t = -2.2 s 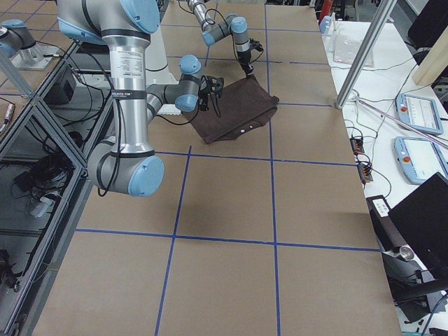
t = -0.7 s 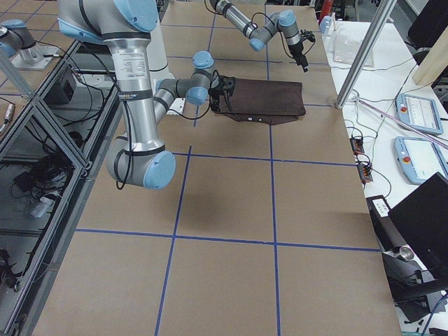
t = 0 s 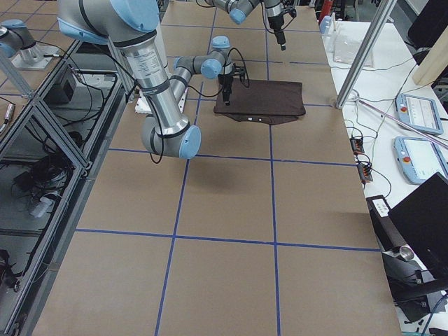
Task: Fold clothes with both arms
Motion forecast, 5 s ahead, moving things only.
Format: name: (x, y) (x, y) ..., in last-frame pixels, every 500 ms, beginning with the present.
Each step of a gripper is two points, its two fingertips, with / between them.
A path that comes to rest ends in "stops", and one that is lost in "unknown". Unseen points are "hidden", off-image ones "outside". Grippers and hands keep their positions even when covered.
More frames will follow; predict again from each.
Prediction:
robot's right gripper: (230, 94)/(228, 105) (228, 102)/(228, 110) (225, 104)/(226, 113) (224, 106)/(225, 115) (224, 108)/(224, 116) (223, 110)/(224, 117) (224, 111)/(224, 118) (225, 114)/(225, 122) (231, 116)/(231, 124) (236, 105)/(237, 112) (237, 107)/(238, 114)

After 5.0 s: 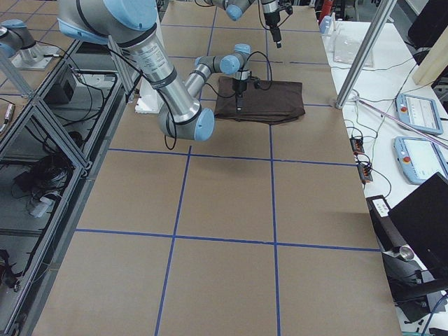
robot's left gripper: (276, 43)/(279, 48) (276, 42)/(279, 48) (275, 42)/(279, 48) (276, 42)/(279, 48) (274, 42)/(277, 47) (273, 42)/(276, 47) (272, 42)/(276, 47) (272, 42)/(276, 47) (272, 43)/(275, 48) (248, 59)/(253, 64) (226, 72)/(231, 78)
robot's right gripper: (237, 107)/(238, 114) (236, 111)/(237, 118) (238, 114)/(238, 121) (241, 120)/(242, 126) (247, 112)/(248, 120) (263, 113)/(265, 122) (273, 116)/(275, 125) (281, 119)/(284, 127) (287, 114)/(290, 123) (282, 96)/(284, 109) (273, 88)/(274, 102)

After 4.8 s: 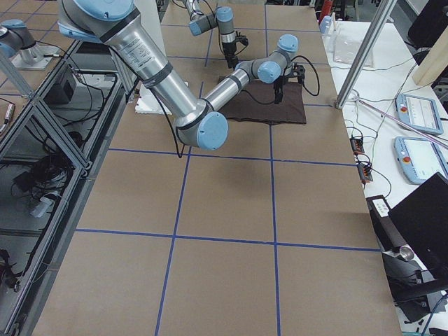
robot's left gripper: (231, 69)/(236, 74) (223, 73)/(228, 79) (222, 74)/(227, 79) (222, 75)/(226, 80) (223, 76)/(226, 80) (222, 76)/(226, 81) (222, 78)/(225, 81) (222, 79)/(222, 80) stops
robot's right gripper: (275, 90)/(276, 104) (270, 86)/(271, 100) (269, 85)/(269, 98) (269, 85)/(269, 99) (268, 85)/(268, 99) (268, 86)/(268, 100) (268, 85)/(268, 99) (268, 86)/(268, 100) (260, 87)/(257, 100) (238, 89)/(229, 100) (226, 98)/(214, 106)

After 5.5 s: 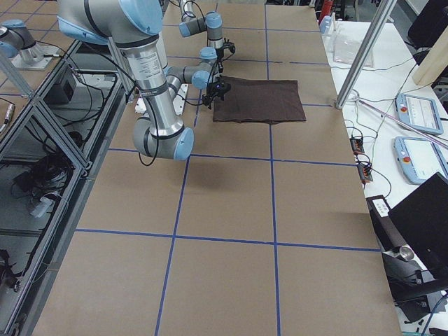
dark brown shirt: (258, 101) (258, 101) (258, 101) (258, 101) (258, 101) (258, 101) (258, 100) (249, 98) (240, 95) (245, 95) (251, 94)
robot's left gripper: (219, 79)/(220, 79) (220, 79)/(220, 79) (220, 78)/(220, 79) (220, 78)/(220, 79) (220, 78)/(220, 78) (220, 78)/(220, 78) (219, 77)/(219, 77) (209, 72)/(209, 72) (200, 68)/(200, 68) (218, 63)/(218, 63) (240, 63)/(240, 63)
robot's right gripper: (222, 101)/(210, 109) (221, 104)/(210, 112) (222, 106)/(210, 113) (222, 105)/(211, 113) (222, 106)/(215, 111) (220, 108)/(219, 109) (222, 105)/(221, 105) (214, 97)/(213, 97) (209, 93)/(208, 94) (232, 87)/(231, 88) (251, 89)/(250, 89)

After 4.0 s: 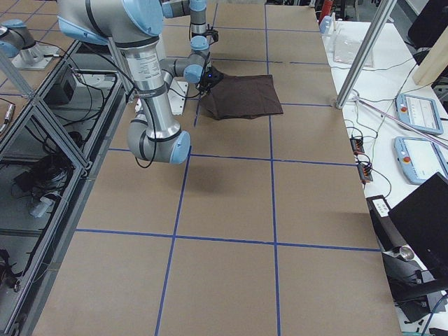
dark brown shirt: (239, 95) (245, 95) (251, 94) (256, 94) (261, 95) stops
robot's left gripper: (201, 68)/(201, 68) (219, 63)/(219, 63) (240, 63)/(240, 63) (245, 67)/(245, 67) (272, 68)/(273, 68) (288, 50)/(295, 55) (287, 40)/(293, 46) (287, 10)/(288, 17) outside outside outside
robot's right gripper: (209, 93)/(208, 94) (233, 87)/(232, 88) (251, 89)/(251, 89) (254, 91)/(254, 92) (279, 91)/(277, 93) (298, 90)/(288, 98) (314, 100)/(304, 112) (316, 145)/(316, 162) (276, 196)/(283, 220) (247, 208)/(250, 234) (239, 207)/(240, 233)

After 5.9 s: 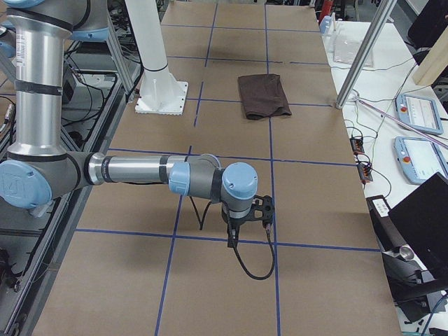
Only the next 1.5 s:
robot's right gripper: (234, 215)/(232, 241) (242, 213)/(240, 238) stops

